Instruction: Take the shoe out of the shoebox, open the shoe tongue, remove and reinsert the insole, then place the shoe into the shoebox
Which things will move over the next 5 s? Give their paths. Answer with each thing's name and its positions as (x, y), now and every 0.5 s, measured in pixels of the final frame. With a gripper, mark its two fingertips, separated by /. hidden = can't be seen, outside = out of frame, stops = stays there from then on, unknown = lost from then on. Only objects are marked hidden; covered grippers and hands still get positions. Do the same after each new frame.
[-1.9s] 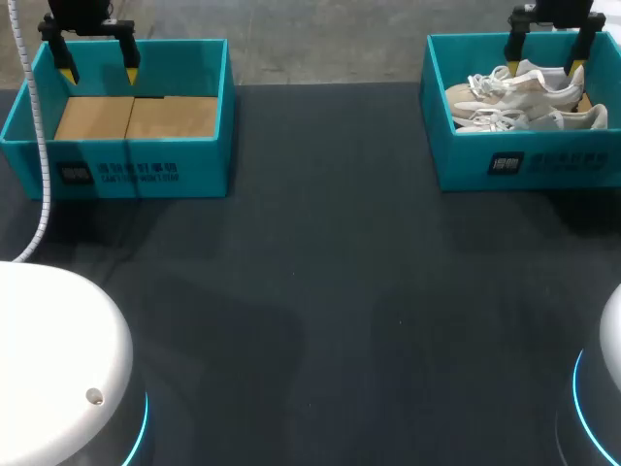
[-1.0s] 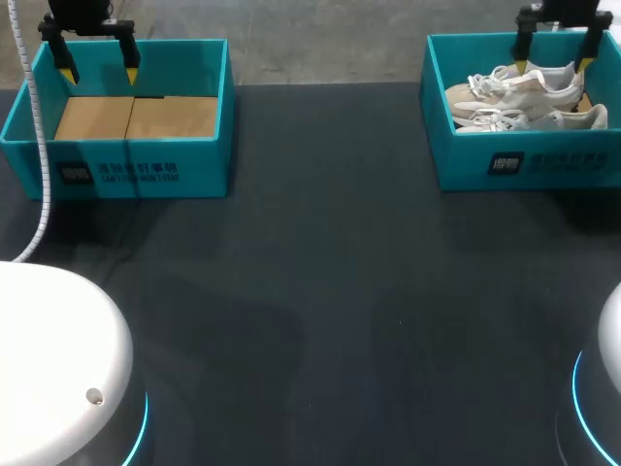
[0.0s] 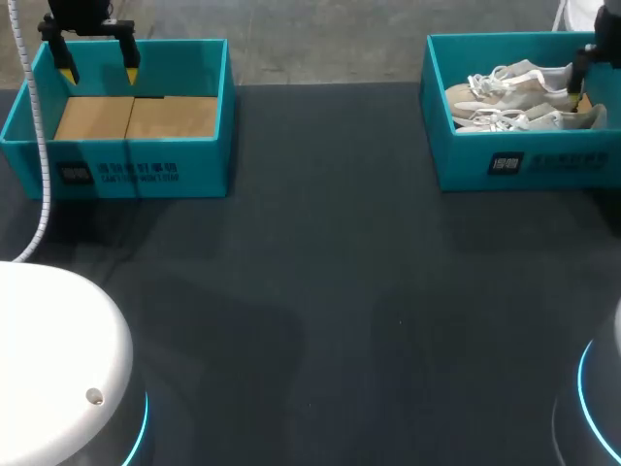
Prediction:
white sneaker: (533, 133) (533, 133) (533, 133) (533, 133) (536, 123) (540, 111) (541, 78) (537, 50) (535, 41) (536, 42) (512, 37)
robot's right gripper: (576, 105)/outside (575, 118)/outside (572, 129)/(617, 130) (581, 137)/(610, 137) (596, 136)/(605, 136) (614, 119)/(619, 119) (619, 81)/outside outside outside outside (602, 35)/(608, 34)

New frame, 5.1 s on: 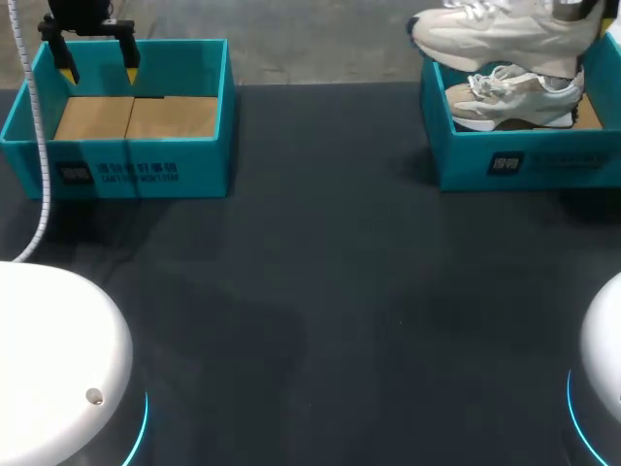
white sneaker: (506, 36) (453, 58) (404, 116) (352, 174) (334, 219) (329, 220) (328, 221) (317, 239) (311, 271) (309, 292) (308, 291)
robot's right gripper: (591, 34)/(597, 34) (545, 60)/(551, 60) (501, 116)/(507, 116) (454, 173)/(460, 173) (439, 214)/(445, 214) (432, 217)/(438, 217) (431, 217)/(437, 217) (417, 230)/(423, 230) (405, 264)/(410, 264) (398, 277)/(403, 276) (379, 279)/(406, 278)

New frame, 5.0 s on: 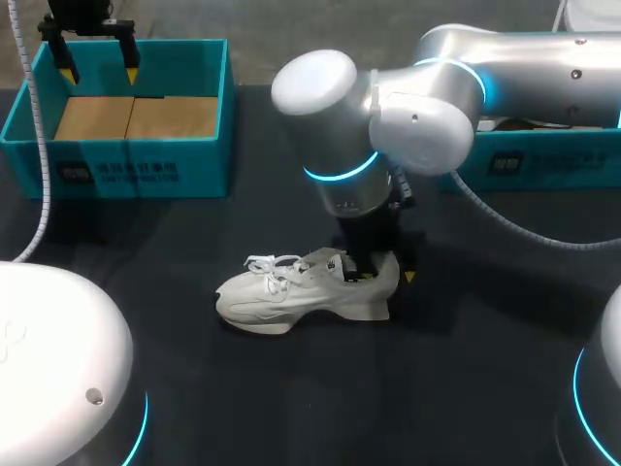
robot's right gripper: (379, 279)/(406, 278) (361, 262)/(415, 263) (361, 248)/(415, 232) (365, 253)/(410, 226) (369, 255)/(408, 225) (358, 270)/(379, 226) (373, 273)/(387, 228) (378, 268)/(391, 222) (421, 266)/(423, 220) (436, 280)/(432, 234) (437, 289)/(432, 244)

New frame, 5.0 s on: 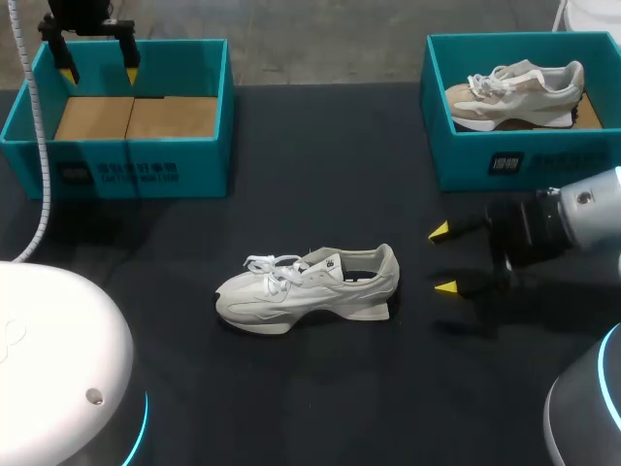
robot's right gripper: (437, 289)/(432, 244) (433, 298)/(425, 253) (433, 297)/(425, 253) (416, 300)/(412, 256) (396, 298)/(389, 255) (382, 304)/(376, 261) (377, 306)/(369, 265) (372, 305)/(366, 264) (366, 309)/(361, 269) (364, 309)/(363, 273) (365, 313)/(365, 276)

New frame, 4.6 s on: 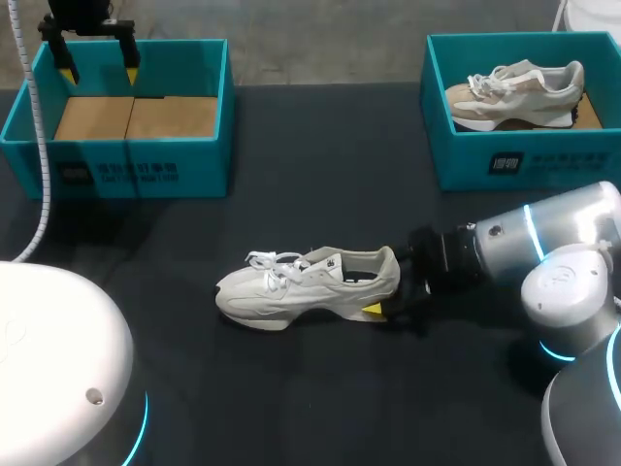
robot's left gripper: (80, 81)/(130, 80) (80, 81)/(130, 80) (80, 81)/(130, 80) (80, 81)/(130, 80) (87, 81)/(136, 80) (119, 113)/(172, 110) (163, 153)/(217, 148) (160, 157)/(215, 152) (171, 173)/(226, 165) (209, 219)/(265, 210) (264, 239)/(320, 239)

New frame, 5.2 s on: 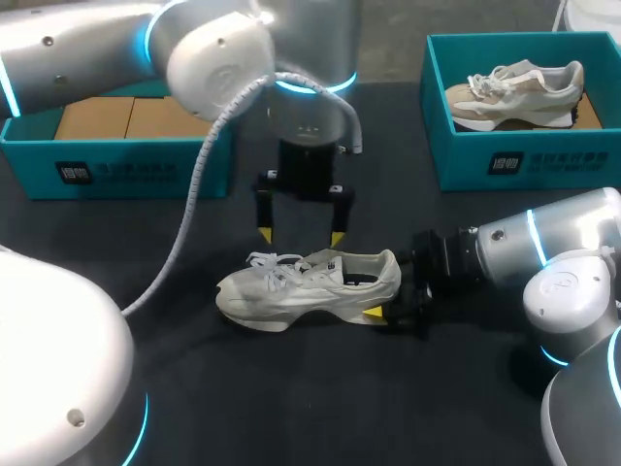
robot's left gripper: (273, 238)/(328, 241) (281, 239)/(334, 247) (292, 256)/(344, 266) (297, 261)/(348, 273) (296, 266)/(346, 278) (284, 265)/(333, 278) (282, 261)/(315, 268) (290, 258)/(292, 258) (266, 261)/(269, 262) (246, 277)/(254, 278) (221, 284)/(262, 287)

